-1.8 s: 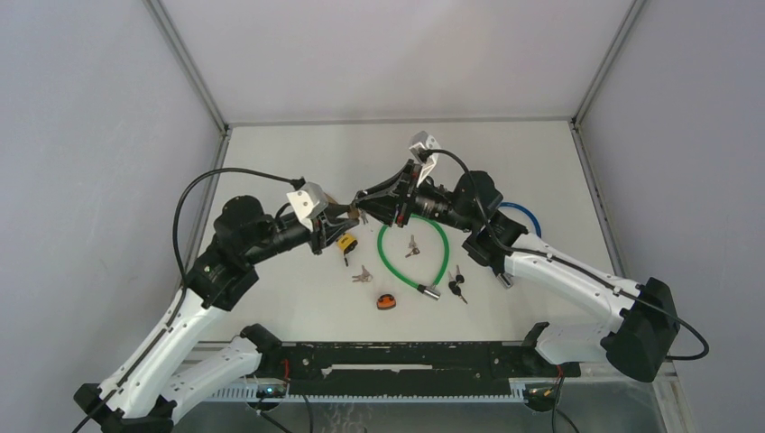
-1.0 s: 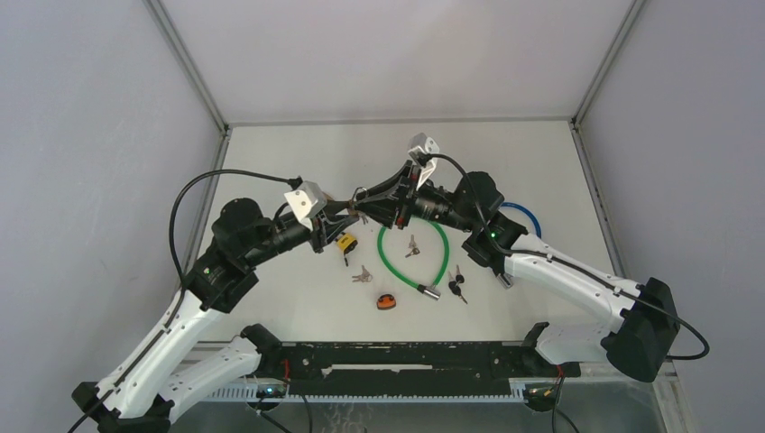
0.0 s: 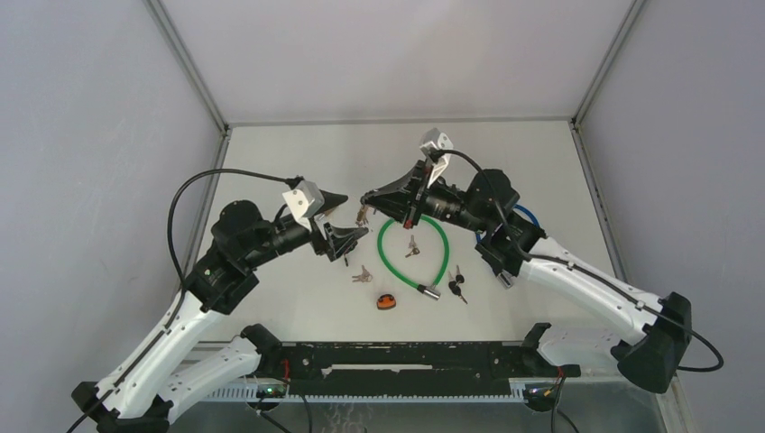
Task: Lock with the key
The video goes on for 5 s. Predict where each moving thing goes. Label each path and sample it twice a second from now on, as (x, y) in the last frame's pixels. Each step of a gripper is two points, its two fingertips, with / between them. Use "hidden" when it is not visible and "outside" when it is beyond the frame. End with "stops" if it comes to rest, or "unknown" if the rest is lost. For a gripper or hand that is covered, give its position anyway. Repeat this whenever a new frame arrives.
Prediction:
long-shackle brass padlock: (363, 211) (388, 218) (391, 221) (390, 211) (389, 196) (388, 186) (389, 186) (394, 188) (403, 195) (404, 199) (397, 204)
small silver keys on ring: (362, 225) (385, 239) (388, 240) (392, 237) (395, 224) (397, 214) (398, 211) hidden hidden hidden hidden
robot's left gripper: (350, 199)/(368, 228) (376, 218)/(382, 241) (391, 224)/(394, 238) (394, 226)/(395, 229) (398, 202)/(398, 204) (395, 195)/(396, 197) (396, 195)/(396, 197) (397, 192)/(398, 205) (380, 179)/(388, 202) (383, 184)/(392, 198) (392, 187)/(396, 190)
robot's right gripper: (365, 195)/(365, 195) (383, 205)/(383, 205) (384, 210)/(384, 210) (383, 212)/(383, 212) (417, 223)/(424, 186) (384, 224)/(388, 198) (383, 208)/(383, 208) (392, 208)/(392, 208) (404, 213)/(404, 213) (408, 215)/(408, 215) (401, 215)/(401, 215)

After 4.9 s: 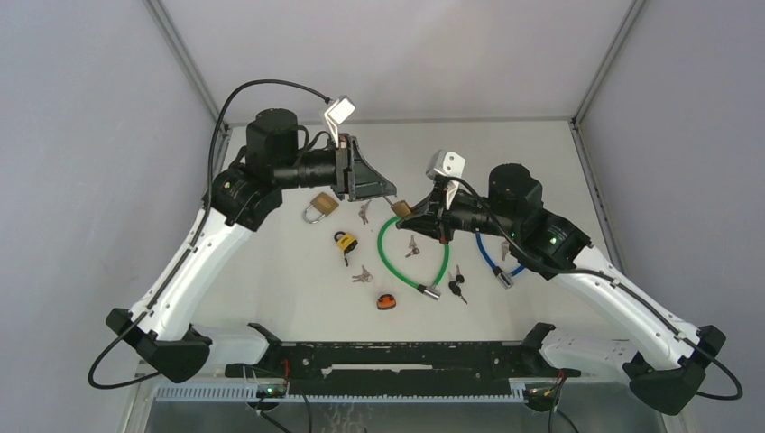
long-shackle brass padlock: (397, 205) (396, 195) (396, 195) (397, 198) (381, 199) (378, 185) (366, 157) (332, 162) (277, 206) (277, 226) (296, 237)
small silver keys on ring: hidden hidden hidden hidden (394, 216) (395, 202) (383, 172) (347, 180) (282, 219) (293, 240) (311, 249)
robot's left gripper: (391, 186)/(396, 189) (393, 194)/(393, 194) (393, 188)/(395, 190) (396, 188)/(396, 188) (382, 192)/(382, 192) (379, 175)/(379, 175) (365, 140)/(365, 140) (328, 145)/(328, 145) (271, 195)/(271, 195) (282, 215)/(282, 215) (297, 226)/(297, 226)
robot's right gripper: (401, 216)/(401, 216) (401, 211)/(401, 211) (401, 210)/(401, 210) (400, 213)/(400, 213) (397, 221)/(403, 201) (396, 237)/(406, 199) (385, 197)/(415, 153) (360, 191)/(382, 152) (364, 230)/(382, 204) (353, 308)/(362, 269) (301, 273)/(314, 228)

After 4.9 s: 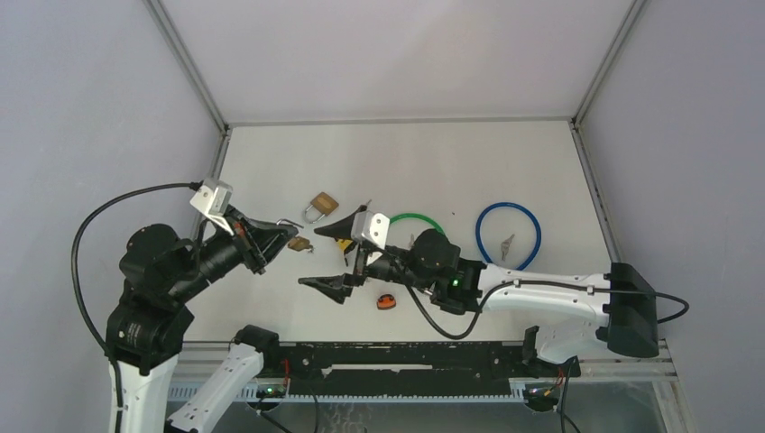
long-shackle brass padlock: (295, 237) (299, 238) (299, 243) (318, 244) (349, 260) (360, 268) (363, 266) (367, 249) (372, 238) (378, 238) (385, 241)
small silver keys on ring: (311, 249) hidden hidden hidden hidden hidden hidden (388, 239) (393, 237) (402, 238) (409, 243)
robot's left gripper: (297, 225)/(297, 225) (304, 224)/(304, 224) (303, 230)/(303, 230) (272, 233)/(294, 264) (322, 252)/(326, 283) (351, 244)/(356, 270) (358, 263)/(358, 263) (358, 245)/(358, 245) (356, 238)/(356, 238) (370, 244)/(370, 244) (371, 242)/(371, 242)
robot's right gripper: (302, 275)/(315, 230) (300, 254)/(304, 230) (297, 247)/(297, 247) (322, 246)/(322, 246) (361, 266)/(361, 266) (369, 270)/(369, 270) (369, 268)/(369, 268) (382, 267)/(384, 240) (397, 258)/(402, 218) (397, 266)/(396, 224) (385, 262)/(385, 230)

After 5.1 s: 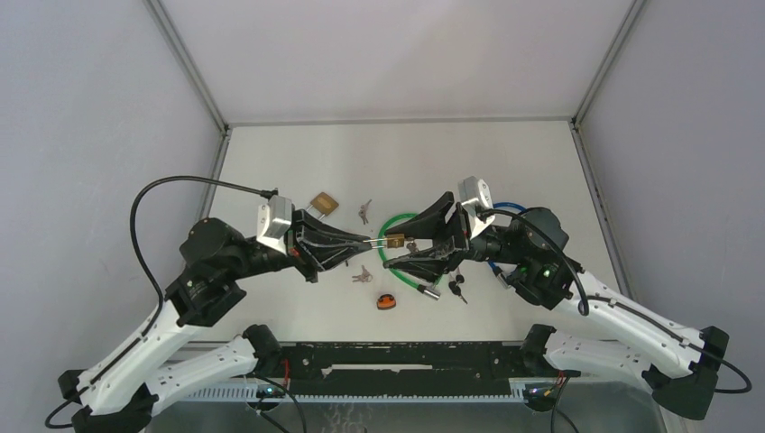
long-shackle brass padlock: (387, 242) (390, 242) (391, 243) (392, 253) (404, 256) (403, 249) (398, 251) (394, 257) stops
robot's left gripper: (374, 242)/(374, 242) (375, 242)/(375, 242) (376, 243)/(376, 243) (377, 242)/(378, 252) (379, 240)/(384, 268) (400, 253)/(401, 259) (395, 265)/(395, 265) (389, 266)/(389, 266) stops
robot's right gripper: (386, 260)/(385, 231) (397, 250)/(397, 226) (394, 250)/(393, 237) (396, 244)/(396, 243) (402, 240)/(402, 239) (399, 238)/(399, 236) (406, 263)/(405, 231) (399, 270)/(399, 243) (397, 263)/(397, 254) stops

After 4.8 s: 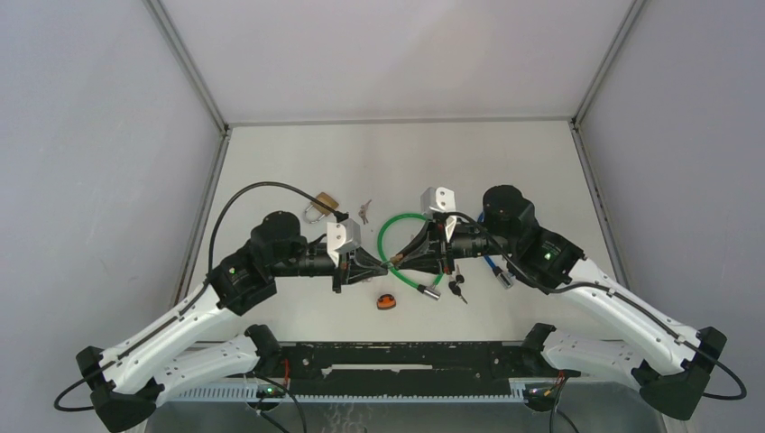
long-shackle brass padlock: (393, 261) (398, 250) (402, 243) (405, 239) (409, 239) (412, 236) (414, 228) (417, 221) (415, 224) (406, 232) (406, 236)
robot's left gripper: (388, 270)/(388, 270) (388, 248)/(392, 274) (380, 233)/(384, 257) (388, 239)/(389, 246) (392, 242)/(392, 242) (401, 245)/(401, 245) (402, 232)/(402, 232) (414, 227)/(414, 227) (410, 231)/(412, 247) (395, 227)/(399, 252) (403, 242)/(404, 249)
robot's right gripper: (396, 263)/(396, 258) (399, 251)/(400, 247) (410, 239)/(410, 235) (412, 237)/(412, 233) (414, 237)/(414, 232) (417, 240)/(417, 235) (415, 229)/(415, 224) (419, 218)/(419, 213) (419, 224)/(420, 219) (411, 231)/(411, 226) (409, 234)/(409, 230)

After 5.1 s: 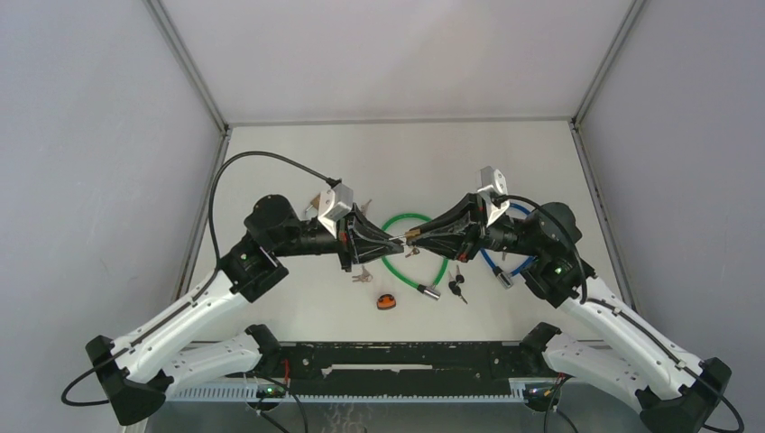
long-shackle brass padlock: (406, 237) (397, 250) (396, 252) (395, 254) (394, 255) (379, 250) hidden hidden hidden (287, 306) (287, 306)
small silver keys on ring: hidden (417, 249) (416, 250) (415, 252) (414, 253) (422, 251) hidden hidden hidden (314, 307) (314, 307)
robot's left gripper: (404, 246)/(404, 246) (391, 257)/(391, 257) (390, 258)/(390, 258) (389, 260)/(389, 260) (389, 261)/(389, 261) (378, 257)/(378, 257) (324, 264)/(324, 264) (295, 304)/(295, 304) (292, 283)/(287, 311) (273, 242)/(298, 264) (222, 239)/(260, 234)
robot's right gripper: (408, 237)/(409, 232) (426, 258)/(428, 230) (413, 261)/(413, 246) (413, 262)/(413, 244) (412, 258)/(412, 249) (419, 248)/(419, 248) (402, 259)/(402, 259) (342, 291)/(342, 291) (311, 290)/(311, 290) (299, 297)/(318, 288) (382, 185)/(404, 176)

